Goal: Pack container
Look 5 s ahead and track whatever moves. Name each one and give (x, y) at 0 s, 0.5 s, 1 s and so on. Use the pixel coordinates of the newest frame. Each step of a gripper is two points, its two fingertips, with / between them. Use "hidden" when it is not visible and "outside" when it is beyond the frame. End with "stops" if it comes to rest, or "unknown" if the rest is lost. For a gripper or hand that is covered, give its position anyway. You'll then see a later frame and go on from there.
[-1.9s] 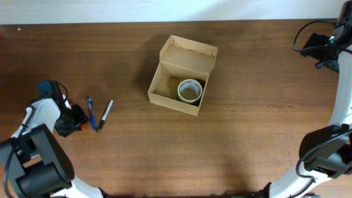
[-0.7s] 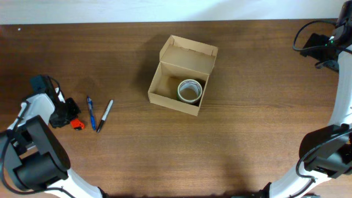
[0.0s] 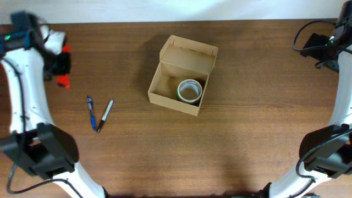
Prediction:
orange utility knife: (64, 66) (152, 56) (161, 64) (169, 72) (176, 77) (181, 79) (178, 87) (176, 94) (175, 96) hidden (174, 100)
robot's left gripper: (66, 68)/(71, 68) (151, 54)/(153, 58) (164, 73)/(165, 77) (167, 75)/(168, 79) (171, 71)/(171, 75) (177, 75)/(177, 79) (176, 84)/(175, 88) (173, 92)/(173, 96) (173, 92)/(172, 97) (173, 90)/(172, 99) (159, 46)/(164, 56)

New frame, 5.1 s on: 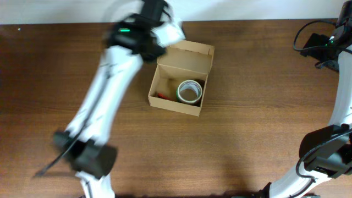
blue pen: hidden hidden hidden (91, 113) (93, 112) (89, 101) (82, 83) hidden (174, 78) (174, 86) (175, 95)
black and gray marker: hidden hidden hidden (105, 115) (106, 115) (111, 115) (112, 115) (112, 115) hidden hidden hidden
robot's left gripper: (141, 33)/(147, 44) (74, 64)/(88, 70) (88, 111)/(97, 109) (85, 112)/(94, 110) (93, 112)/(93, 112) (94, 112)/(94, 112) (87, 62)/(88, 62) (152, 57)/(152, 57) (175, 76)/(175, 76) (177, 87)/(177, 87) (178, 95)/(178, 95)

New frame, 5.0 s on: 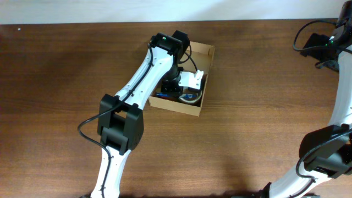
blue pen: (175, 95) (180, 101) hidden hidden hidden hidden hidden hidden hidden hidden hidden
black and gray marker: hidden hidden hidden hidden (112, 115) (112, 115) (112, 115) (112, 115) (112, 116) (111, 117) (105, 68)
robot's left gripper: (178, 95)/(178, 95) (179, 101)/(179, 101) (181, 98)/(180, 104) (177, 79)/(179, 91) (111, 32)/(127, 50) (61, 64)/(81, 72) (93, 104)/(108, 105) (98, 111)/(108, 109) (109, 118)/(118, 117) (111, 118)/(112, 118) (106, 66)/(107, 67)

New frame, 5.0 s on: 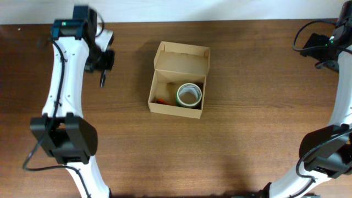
orange utility knife: (173, 104) (173, 104) (173, 104) hidden hidden hidden (171, 113) stops
black and gray marker: (105, 68) hidden (179, 86) (175, 100) (179, 105) hidden hidden hidden hidden hidden hidden
cardboard box with hinged lid: (179, 80) (179, 80) (179, 80) (179, 80) (179, 80) (177, 84) stops
robot's left gripper: (106, 66)/(107, 67) (165, 59)/(165, 60) (179, 86)/(179, 87) (174, 100)/(174, 101) (173, 105)/(173, 106) (173, 93)/(173, 115) (151, 45)/(165, 72) (57, 33)/(94, 42) (83, 59)/(83, 59) (129, 74)/(129, 74) (139, 76)/(139, 76)
robot's right gripper: (308, 53)/(337, 67) (308, 53)/(337, 67) (308, 53)/(337, 67) (308, 53)/(337, 67) (308, 53)/(337, 67) (308, 53)/(337, 67) (308, 53)/(337, 67) (293, 49)/(315, 62) (248, 55)/(248, 55) (218, 76)/(218, 76) (205, 72)/(205, 72)

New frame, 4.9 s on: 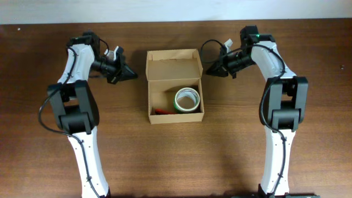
orange utility knife: (171, 113) (171, 113) (171, 113) (172, 120) (174, 124) (175, 125) (175, 125) (176, 125) (177, 126) stops
cardboard box with hinged lid: (175, 86) (175, 84) (174, 81) (169, 87) (168, 94) (168, 98) (168, 98) (171, 97) (176, 95) (180, 93) (182, 97)
roll of tape: (186, 100) (186, 100) (186, 100) (185, 103) (186, 105) (187, 106) (187, 106) (188, 106) (191, 109) (194, 111) (194, 111)
robot's left gripper: (137, 75)/(137, 75) (151, 68)/(151, 68) (161, 59)/(161, 59) (159, 47)/(159, 47) (163, 55)/(163, 55) (145, 59)/(145, 59) (123, 87)/(123, 87) (135, 90)/(135, 90) (148, 75)/(148, 75) (156, 63)/(156, 63) (160, 61)/(160, 61)
robot's right gripper: (207, 72)/(207, 72) (199, 68)/(199, 68) (191, 64)/(191, 64) (190, 51)/(190, 51) (187, 51)/(187, 51) (195, 60)/(195, 60) (206, 66)/(206, 66) (207, 68)/(207, 68) (209, 69)/(209, 69) (202, 69)/(202, 69) (197, 68)/(197, 68)

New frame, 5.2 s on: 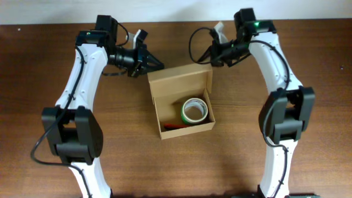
cardboard box with hinged lid: (182, 101) (184, 109) (185, 113) (185, 113) (185, 113) (185, 113) (183, 112) (180, 109) stops
robot's left gripper: (164, 67)/(164, 67) (161, 97)/(161, 97) (164, 108)/(164, 108) (166, 113)/(166, 113) (163, 103)/(163, 103) (122, 65)/(122, 65) (75, 62)/(76, 62) (81, 61)/(81, 61) (119, 73)/(120, 73) (114, 79)/(141, 82) (114, 79)/(141, 82)
robot's right gripper: (199, 61)/(199, 61) (208, 58)/(208, 58) (218, 53)/(218, 53) (239, 42)/(239, 42) (238, 66)/(238, 66) (205, 88)/(205, 88) (204, 116)/(204, 116) (201, 89)/(202, 89) (232, 65)/(232, 65) (221, 66)/(245, 68) (221, 66)/(246, 68)

